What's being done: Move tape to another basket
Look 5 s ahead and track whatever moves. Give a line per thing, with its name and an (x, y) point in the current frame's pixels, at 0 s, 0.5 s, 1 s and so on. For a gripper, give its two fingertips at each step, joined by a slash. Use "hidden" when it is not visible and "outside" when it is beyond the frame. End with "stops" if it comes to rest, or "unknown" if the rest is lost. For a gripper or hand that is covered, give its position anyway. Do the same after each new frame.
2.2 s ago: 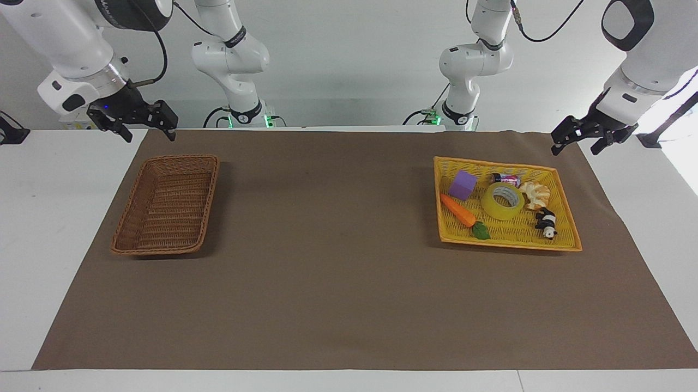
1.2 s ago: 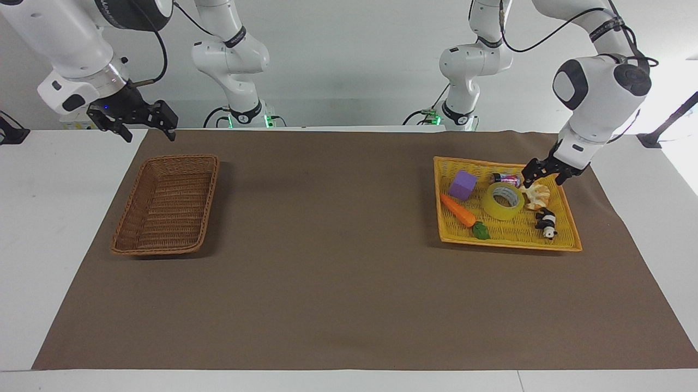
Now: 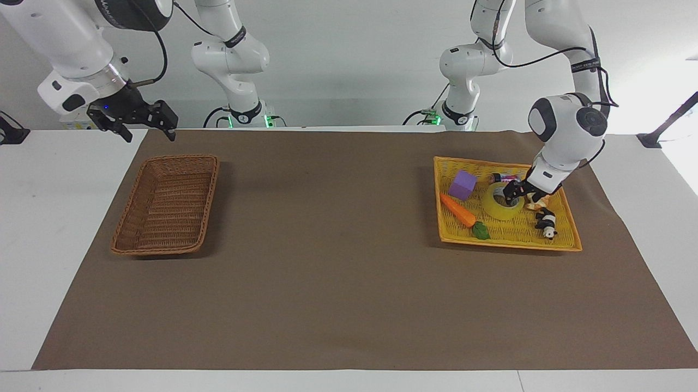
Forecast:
yellow tape roll: (503, 200) (503, 200) (502, 201) (508, 200) (466, 195) (398, 191) (382, 189) stops
robot's left gripper: (509, 203)/(534, 201) (504, 203)/(528, 201) (506, 206)/(520, 204) (522, 204)/(529, 204) (479, 204)/(486, 204) (404, 202)/(411, 203) (389, 196)/(396, 197) stops
robot's right gripper: (132, 139)/(172, 138) (132, 139)/(172, 138) (132, 139)/(172, 138) (131, 139)/(171, 138) (129, 136)/(169, 134) (188, 150)/(213, 135) (238, 163)/(259, 142) (299, 192)/(321, 168) (341, 182)/(360, 156) (346, 196)/(365, 173) (353, 194)/(373, 170)

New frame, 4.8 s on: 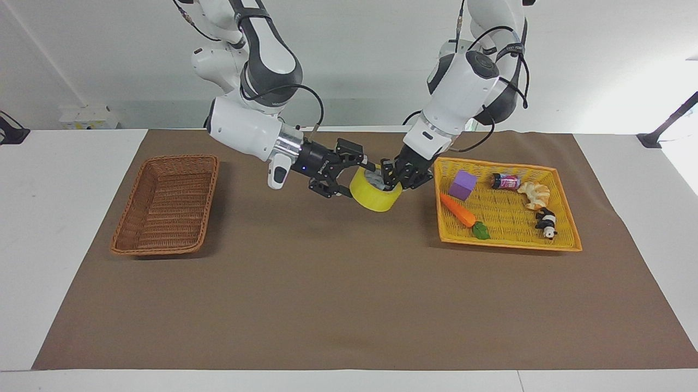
yellow tape roll: (376, 187) (376, 188) (377, 187) (377, 187) (348, 193) (267, 192) (186, 177) (174, 179) (175, 181) (179, 184) (179, 187)
robot's left gripper: (386, 196)/(393, 197) (387, 196)/(394, 197) (388, 196)/(395, 197) (385, 190)/(400, 192) (468, 172)/(500, 170) (580, 173)/(611, 170) (582, 169)/(613, 165) (557, 167)/(592, 167) (558, 160)/(594, 159) (545, 155)/(582, 155) (542, 153)/(579, 153)
robot's right gripper: (353, 194)/(373, 170) (354, 194)/(373, 172) (359, 192)/(371, 179) (359, 192)/(371, 179) (338, 200)/(348, 188) (245, 198)/(252, 187) (166, 178)/(170, 169) (163, 181)/(167, 174) (162, 184)/(168, 176) (167, 188)/(173, 180) (157, 193)/(169, 178)

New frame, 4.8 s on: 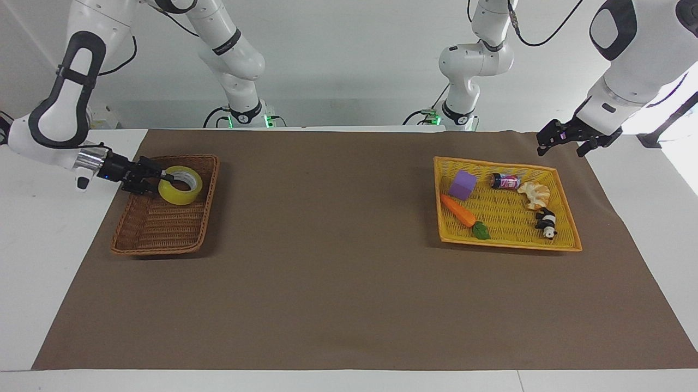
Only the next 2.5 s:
robot's right gripper: (163, 192)/(173, 180) (147, 193)/(164, 175) (126, 172)/(157, 157) (125, 129)/(164, 126) (129, 129)/(168, 129) (118, 134)/(157, 136)

